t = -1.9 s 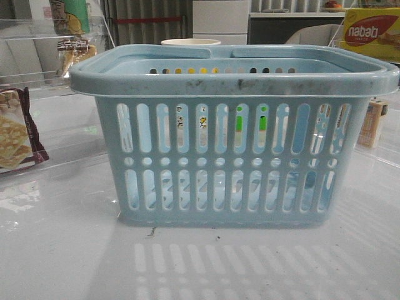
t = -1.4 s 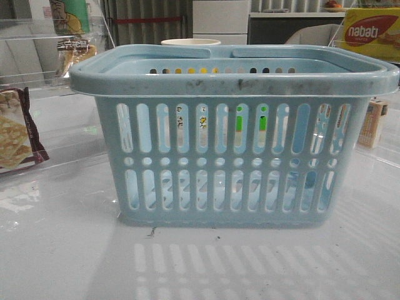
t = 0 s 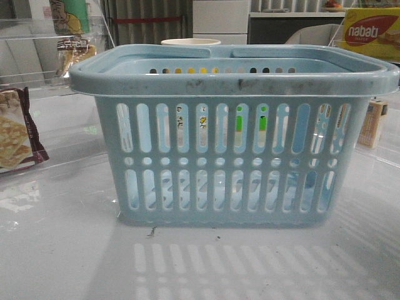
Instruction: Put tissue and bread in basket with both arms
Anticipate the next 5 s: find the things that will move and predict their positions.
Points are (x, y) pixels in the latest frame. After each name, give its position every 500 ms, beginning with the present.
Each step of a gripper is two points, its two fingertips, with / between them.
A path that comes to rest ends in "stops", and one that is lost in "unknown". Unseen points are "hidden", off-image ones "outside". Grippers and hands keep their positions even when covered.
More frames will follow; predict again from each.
black tissue pack: hidden hidden hidden hidden hidden hidden (256, 73) (248, 173) stops
left gripper: outside outside outside outside outside outside outside outside outside (11, 33)/(48, 34) (36, 51)/(77, 53)

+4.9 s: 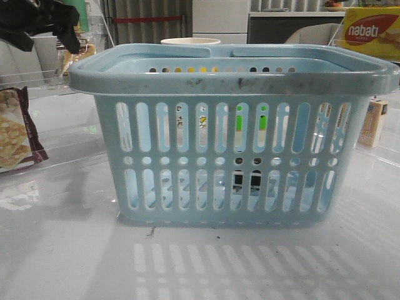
black tissue pack: (248, 173) (248, 173) (248, 173) (248, 173) (248, 173) (259, 174) stops
bread in clear wrapper: (77, 58) (77, 58) (71, 24) hidden (173, 4) (191, 164) stops
left gripper: (29, 49)/(76, 51) (57, 56)/(81, 57) (64, 14)/(76, 9) outside outside outside outside outside outside outside outside

